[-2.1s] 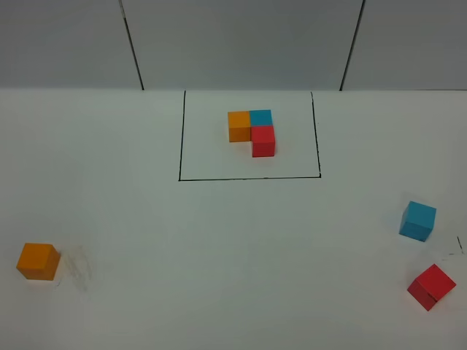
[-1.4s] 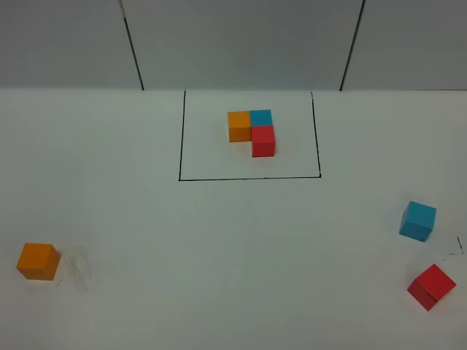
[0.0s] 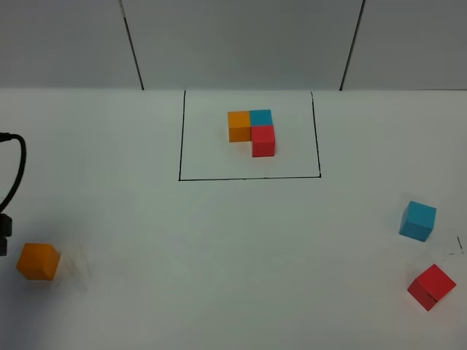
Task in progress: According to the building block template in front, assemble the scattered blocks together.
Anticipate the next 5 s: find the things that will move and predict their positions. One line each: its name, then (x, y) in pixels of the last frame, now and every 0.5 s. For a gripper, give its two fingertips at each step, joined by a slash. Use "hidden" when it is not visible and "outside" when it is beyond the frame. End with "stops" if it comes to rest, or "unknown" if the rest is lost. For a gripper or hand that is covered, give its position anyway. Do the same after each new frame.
orange cube: (39, 261) (39, 261) (39, 261) (39, 261) (39, 261) (36, 257) (90, 227) (199, 210) (233, 229) (233, 236) (233, 236)
left gripper: (0, 276)/(0, 279) (33, 265)/(0, 269) (50, 260)/(0, 265) (53, 259)/(1, 264) (56, 261)/(2, 266) (53, 260)/(6, 262) (99, 233)/(69, 226) (196, 231)/(187, 210) (223, 257)/(225, 227) (218, 250)/(223, 216) (212, 231)/(220, 191)

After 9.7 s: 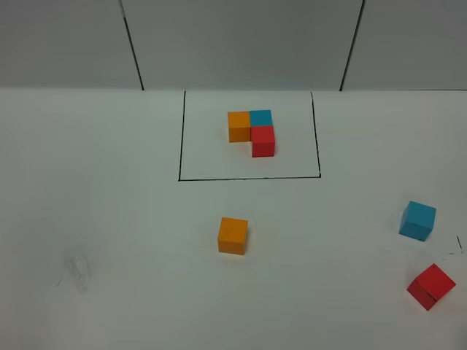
blue cube: (417, 221) (417, 221) (417, 221) (417, 221) (417, 221) (425, 213) hidden hidden hidden hidden hidden
right gripper: outside (459, 193)/(466, 208) (416, 191)/(466, 205) (394, 201)/(457, 216) (387, 212)/(446, 228) (404, 212)/(445, 217) (385, 217)/(406, 202) (332, 232)/(340, 207) (293, 232)/(297, 207) (279, 237)/(282, 211) (270, 245)/(272, 218)

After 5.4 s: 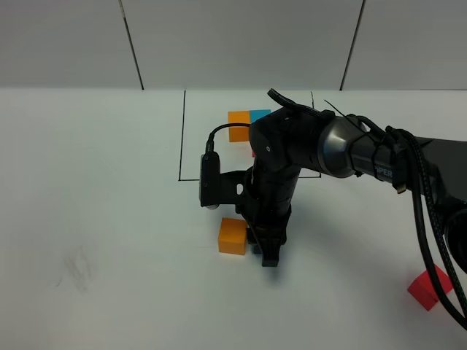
blue cube: (264, 236) (258, 235) (259, 235) (259, 233) (257, 231) stops
right gripper: (263, 252)/(264, 224) (259, 250)/(258, 222) (260, 253)/(259, 224) (259, 252)/(259, 221) (261, 258)/(259, 211) (310, 233)/(333, 193) (406, 248)/(442, 221) (428, 286)/(465, 254) (419, 307)/(460, 268) (411, 310)/(453, 271) (409, 308)/(445, 276)

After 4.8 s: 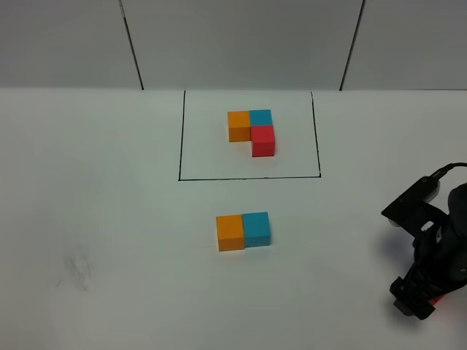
red cube: (431, 287) (428, 293) (389, 238) (332, 265) (287, 273) (268, 269) (260, 265) (260, 259) (258, 254) (255, 251) (255, 251)
right gripper: (406, 311)/(449, 273) (412, 304)/(440, 281) (375, 244)/(404, 246) (313, 266)/(352, 268) (267, 272)/(307, 271) (250, 269)/(287, 265) (242, 268)/(278, 262) (243, 262)/(278, 257) (241, 257)/(276, 252) (238, 252)/(273, 248) (237, 252)/(273, 247)

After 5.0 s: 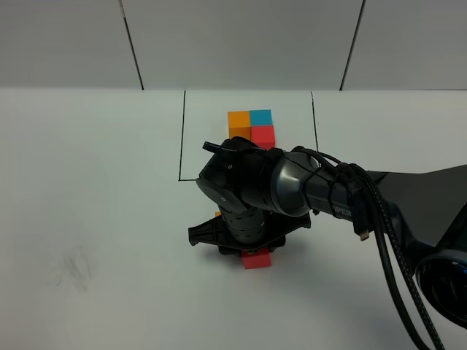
right gripper: (237, 252)/(273, 247) (233, 255)/(277, 249) (229, 258)/(281, 250) (229, 238)/(287, 225) (232, 209)/(293, 188) outside outside outside outside outside outside

